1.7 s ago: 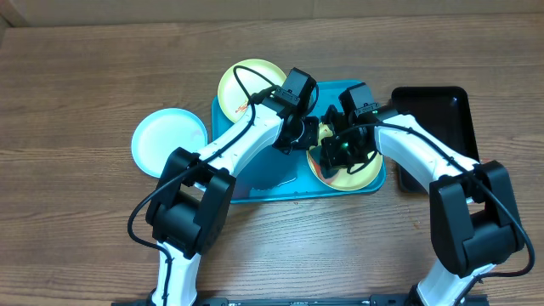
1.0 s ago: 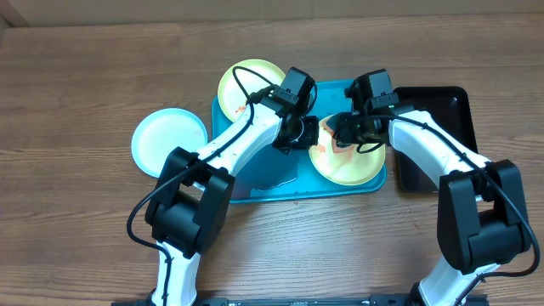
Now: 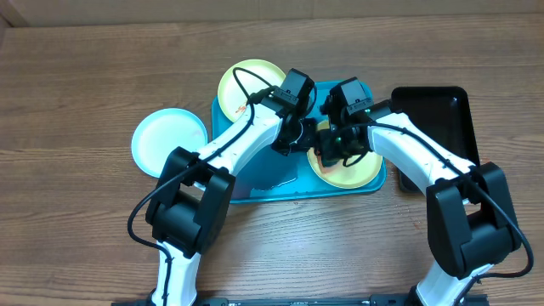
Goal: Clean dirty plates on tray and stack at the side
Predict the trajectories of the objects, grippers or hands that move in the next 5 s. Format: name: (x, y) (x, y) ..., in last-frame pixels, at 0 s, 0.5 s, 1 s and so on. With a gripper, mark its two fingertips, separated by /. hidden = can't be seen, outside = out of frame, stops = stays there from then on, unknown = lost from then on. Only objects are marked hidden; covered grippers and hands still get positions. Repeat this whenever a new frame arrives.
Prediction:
yellow plate with orange smears: (345, 153) (345, 152) (344, 152) (343, 153) (345, 146) (345, 144) (345, 144) (346, 144) (343, 144) (339, 143) (335, 143)
pink and green sponge: (326, 159) (331, 158) (336, 158) (341, 160) (347, 144) (332, 154) (336, 154) (346, 149) (349, 141) (351, 133) (352, 124)
robot's left gripper: (309, 146)/(309, 146) (309, 147)/(309, 147) (308, 147)/(308, 147) (304, 146)/(305, 146) (304, 147)/(304, 147) (304, 146)/(305, 146) (301, 134)/(307, 133) (308, 140)/(313, 139) (315, 145)/(315, 145) (311, 145)/(311, 145) (298, 140)/(298, 140)
robot's right gripper: (325, 156)/(325, 156) (356, 143)/(356, 143) (345, 141)/(345, 141) (343, 160)/(343, 160) (349, 145)/(349, 145) (326, 154)/(326, 154) (349, 143)/(349, 143) (350, 146)/(350, 146) (350, 146)/(350, 146) (349, 145)/(349, 145) (352, 125)/(352, 125)

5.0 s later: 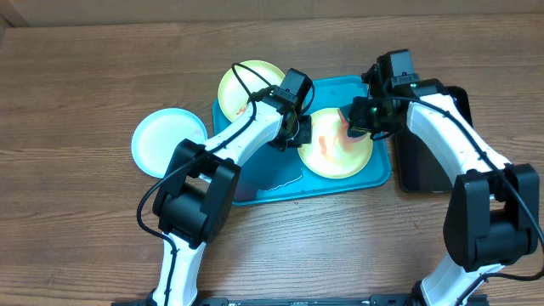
pink and green sponge: (352, 124) (344, 145) (336, 166) (331, 156) (327, 147) (334, 145) (343, 156) (328, 150) (349, 145) (352, 162) (366, 145)
robot's left gripper: (298, 140)/(298, 140) (298, 140)/(298, 140) (300, 142)/(300, 142) (300, 141)/(300, 141) (299, 142)/(299, 142) (299, 142)/(299, 142) (300, 143)/(300, 143) (300, 142)/(300, 142) (301, 142)/(301, 142) (301, 141)/(302, 141) (298, 142)/(309, 142)
robot's right gripper: (352, 125)/(352, 125) (338, 148)/(338, 148) (338, 168)/(338, 168) (344, 132)/(344, 132) (326, 150)/(326, 150) (345, 140)/(345, 140) (336, 161)/(336, 161) (327, 138)/(327, 138) (361, 145)/(361, 145) (338, 168)/(338, 168) (351, 134)/(351, 134)

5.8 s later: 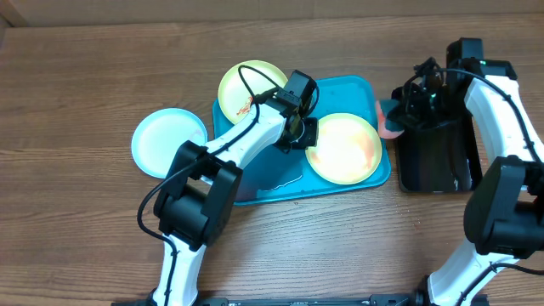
yellow plate with orange smears: (343, 149) (319, 110) (293, 98) (292, 98) (290, 99) (293, 104) (244, 122) (194, 141) (171, 144) (165, 143) (165, 143)
pink and green sponge: (389, 119) (406, 122) stops
robot's left gripper: (306, 142)/(306, 142) (280, 100)/(280, 100) (267, 92)/(267, 92) (273, 89)/(273, 89) (273, 89)/(273, 89) (263, 108)/(263, 108) (176, 110)/(176, 110) (149, 153)/(149, 153) (133, 159)/(133, 159) (117, 165)/(131, 154) (129, 147)/(146, 139)
robot's right gripper: (390, 119)/(390, 119) (406, 122)/(406, 122) stops

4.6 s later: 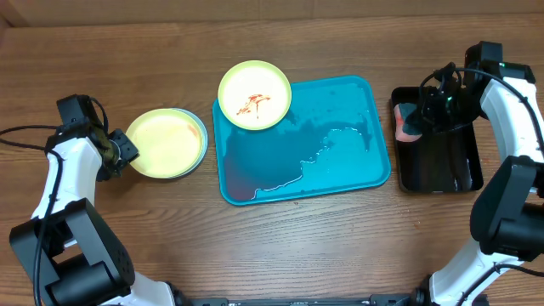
yellow plate with red streaks: (254, 95) (254, 95) (254, 95) (254, 95) (254, 95) (254, 95) (254, 95) (254, 95) (255, 96) (261, 101) (278, 112)
pink and green sponge: (407, 122) (407, 123) (407, 124) (408, 124) (408, 125) (408, 125) (408, 125) (408, 125) (408, 125) (408, 125) (396, 124)
robot's left gripper: (117, 165)/(131, 154) (137, 142)/(146, 138) (120, 160)/(120, 160) (116, 166)/(116, 166) (122, 159)/(122, 159) (134, 164)/(134, 164) (140, 103)/(158, 97) (199, 59)/(229, 68) (218, 75)/(237, 82) (235, 82)/(235, 82) (243, 119)/(243, 119)

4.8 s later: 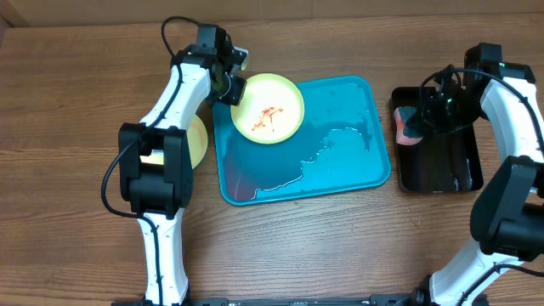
yellow plate with red streaks: (267, 108) (295, 118) (324, 127) (332, 130) (332, 132) (333, 130) (334, 131) (334, 132) (334, 130) (332, 134) (333, 126)
pink and green sponge: (408, 125) (379, 122) (350, 120) (348, 136) (332, 146) (328, 132) (350, 137) (343, 142) (360, 128) (338, 145) (324, 136)
robot's left gripper: (237, 98)/(237, 98) (269, 130)/(269, 130) (291, 131)/(291, 131) (297, 130)/(297, 130) stops
robot's right gripper: (407, 126)/(408, 126) (377, 123)/(377, 123) (345, 118)/(345, 118) (348, 135)/(348, 135) (336, 148)/(336, 148) (331, 130)/(331, 130) (358, 139)/(359, 139) (326, 139)/(326, 139) (358, 130)/(358, 130) (334, 146)/(334, 146) (327, 134)/(327, 134)

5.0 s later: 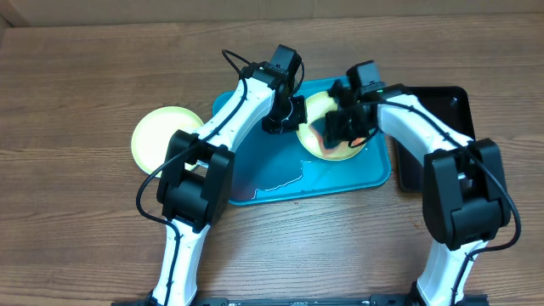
yellow plate with red streaks: (333, 126) (336, 134) (338, 131) (341, 127) (341, 126) (341, 127) (341, 128) (342, 128) (342, 131) (339, 136) (336, 131)
pink and green sponge: (324, 136) (346, 136) (340, 136) (334, 136) (333, 137) (336, 138) (337, 139) (337, 139) (336, 142) (332, 148) (330, 130)
robot's left gripper: (297, 128)/(297, 128) (299, 129)/(299, 129) (298, 130)/(298, 130) (297, 129)/(297, 129) (293, 126)/(304, 124) (299, 119)/(308, 117) (302, 119)/(311, 118) (306, 130)/(314, 129) (308, 130)/(308, 130) (302, 131)/(302, 131) (299, 130)/(299, 129)
robot's right gripper: (327, 134)/(327, 134) (348, 138)/(348, 138) (329, 157)/(329, 157) (326, 137)/(326, 137) (341, 136)/(341, 136) (340, 137)/(340, 137) (340, 138)/(340, 138) (340, 138)/(340, 138) (340, 140)/(340, 140) (330, 151)/(330, 151) (343, 129)/(343, 129)

